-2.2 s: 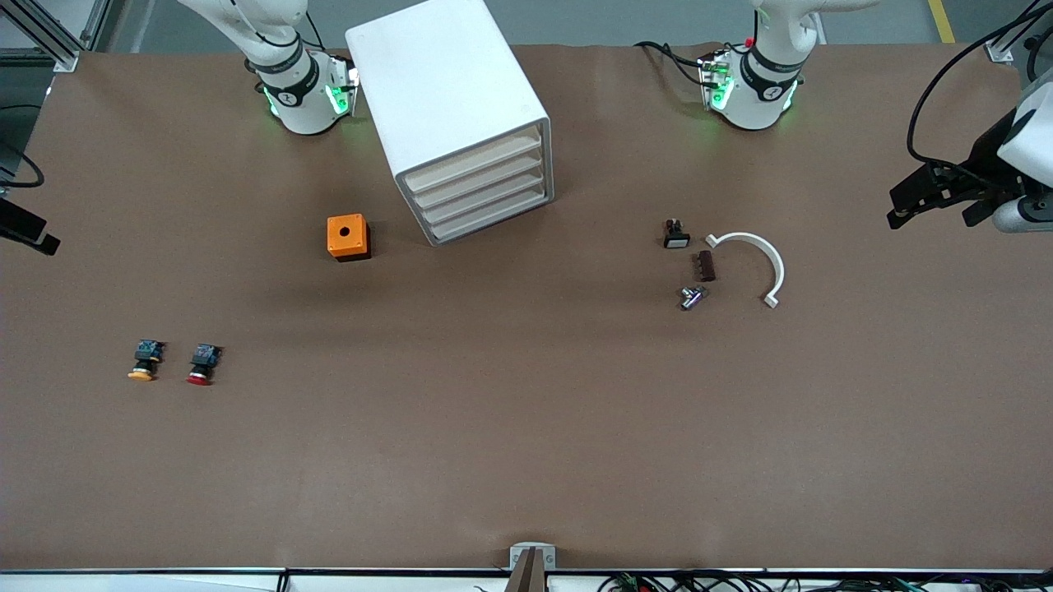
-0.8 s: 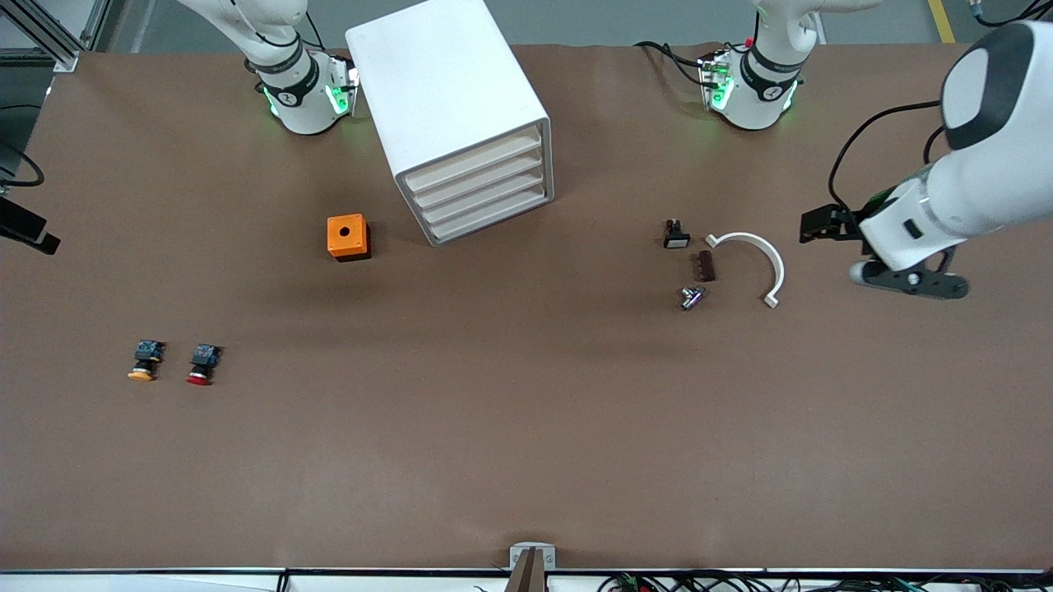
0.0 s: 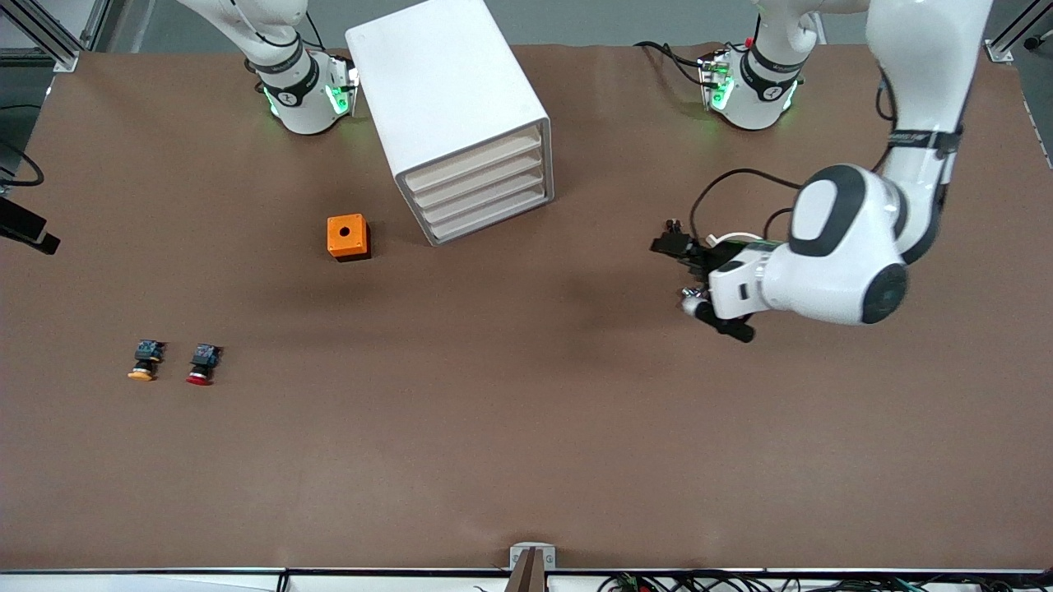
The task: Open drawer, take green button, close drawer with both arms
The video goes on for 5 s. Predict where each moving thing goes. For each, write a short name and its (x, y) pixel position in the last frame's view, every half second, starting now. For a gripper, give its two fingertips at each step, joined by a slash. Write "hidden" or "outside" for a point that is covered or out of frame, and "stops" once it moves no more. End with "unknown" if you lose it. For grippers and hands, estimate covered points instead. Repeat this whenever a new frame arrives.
white drawer: (462, 164) (462, 164) (462, 164) (462, 164) (462, 164) (462, 164) (462, 164) (467, 174) (477, 192) (492, 225) (495, 230)
green push button: hidden hidden hidden hidden hidden hidden hidden hidden (476, 206) (489, 237) (492, 243)
robot's left gripper: (651, 246)/(686, 266) (571, 241)/(593, 264) (532, 226)/(544, 248) (497, 209)/(507, 231) (494, 202)/(499, 222) (476, 192)/(481, 208) (475, 198)/(476, 203) (476, 202)/(477, 205) (489, 238)/(490, 242) (504, 271)/(505, 275) (506, 278)/(508, 282)
robot's right gripper: outside/(54, 248) outside/(54, 248) outside/(54, 248) outside/(52, 249) outside/(48, 248) outside/(48, 248) (14, 251)/(81, 256) (112, 234)/(173, 247) (222, 203)/(278, 230) (290, 182)/(340, 215) (336, 182)/(381, 218)

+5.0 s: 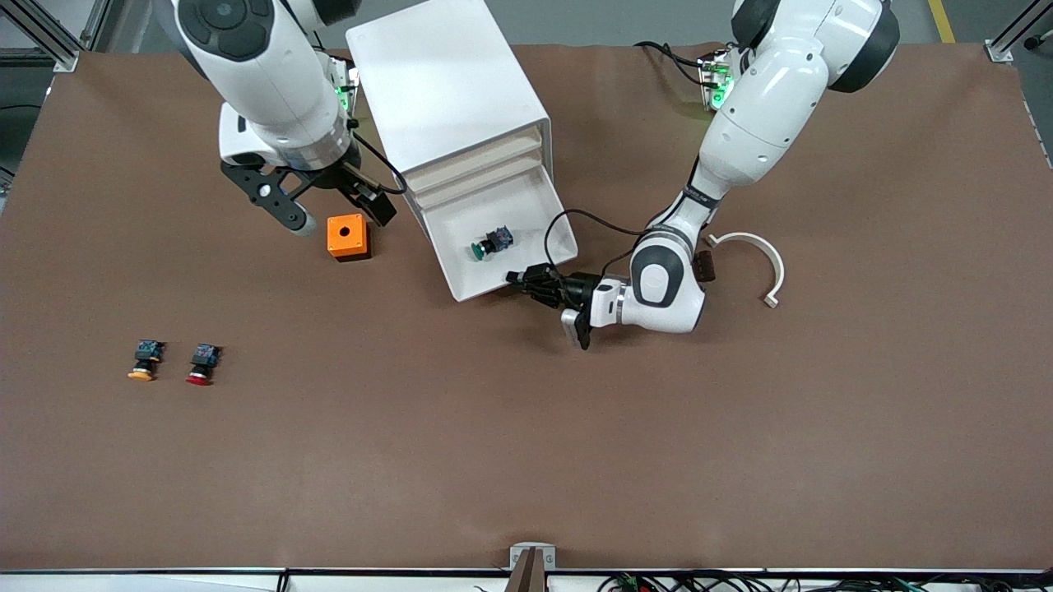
green push button: (492, 243) (492, 243) (492, 243) (492, 243) (492, 243) (492, 243) (492, 243) (492, 243) (484, 243) (424, 243) (364, 243)
robot's left gripper: (506, 278)/(508, 282) (521, 290)/(534, 305) (558, 319)/(585, 335) (581, 325)/(614, 344) (598, 331)/(635, 352) (614, 347)/(658, 359) (624, 363)/(669, 352) (625, 365)/(669, 349) (623, 363)/(667, 347) (607, 358)/(649, 339) (586, 355)/(627, 334)
robot's right gripper: (336, 182)/(380, 218) (381, 187)/(417, 226) (427, 206)/(452, 247) (458, 216)/(482, 256) (473, 209)/(499, 246) (478, 216)/(502, 252) (484, 219)/(508, 254) (488, 224)/(507, 252) (493, 231)/(504, 246) (484, 224)/(495, 241) (401, 215)/(417, 233)

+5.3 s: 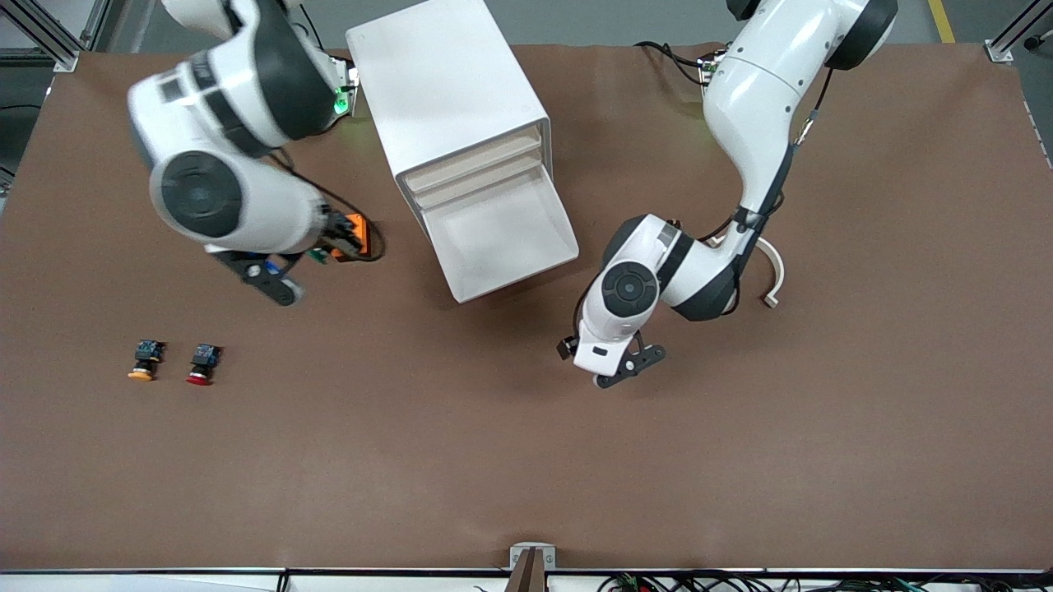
white drawer: (495, 230) (495, 230) (495, 229) (483, 205) (470, 180) (463, 166) stops
green push button: (331, 243) (228, 274) (209, 315) (217, 346) (229, 363) (241, 365) (246, 367) stops
robot's left gripper: (571, 349)/(610, 329) (525, 313)/(566, 297) (508, 292)/(549, 278) (492, 267)/(533, 256) (470, 237)/(510, 227) (458, 222)/(497, 211) (461, 234)/(501, 222) (541, 316)/(584, 307) (639, 347)/(688, 342) (712, 320)/(769, 314) (802, 273)/(867, 268)
robot's right gripper: (325, 221)/(345, 235) (225, 257)/(248, 265) (203, 301)/(224, 306) (213, 335)/(233, 338) (221, 355)/(241, 358) (234, 355)/(253, 358) (239, 359)/(258, 361) (236, 359)/(262, 363) (201, 353)/(247, 359) (145, 316)/(201, 323) (91, 275)/(155, 282)

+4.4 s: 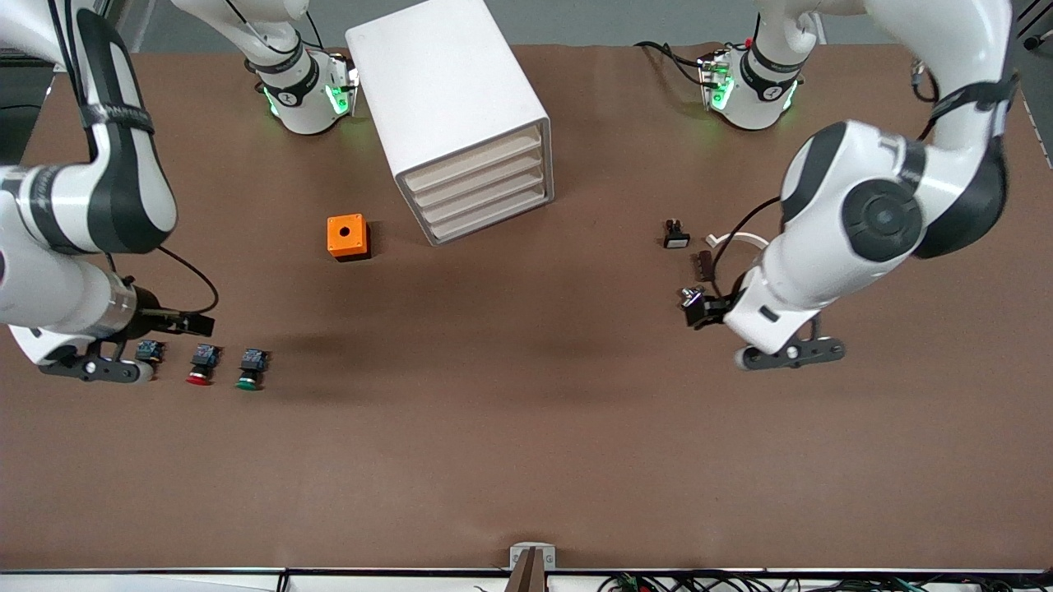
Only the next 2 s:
robot's left gripper: (697, 324)/(753, 318) (793, 282)/(857, 277) (857, 236)/(923, 230) (897, 218)/(963, 213) (875, 216)/(940, 210)
robot's right gripper: (153, 324)/(207, 330) (99, 277)/(161, 286) (34, 242)/(99, 246) (11, 233)/(78, 239) (2, 230)/(71, 235)

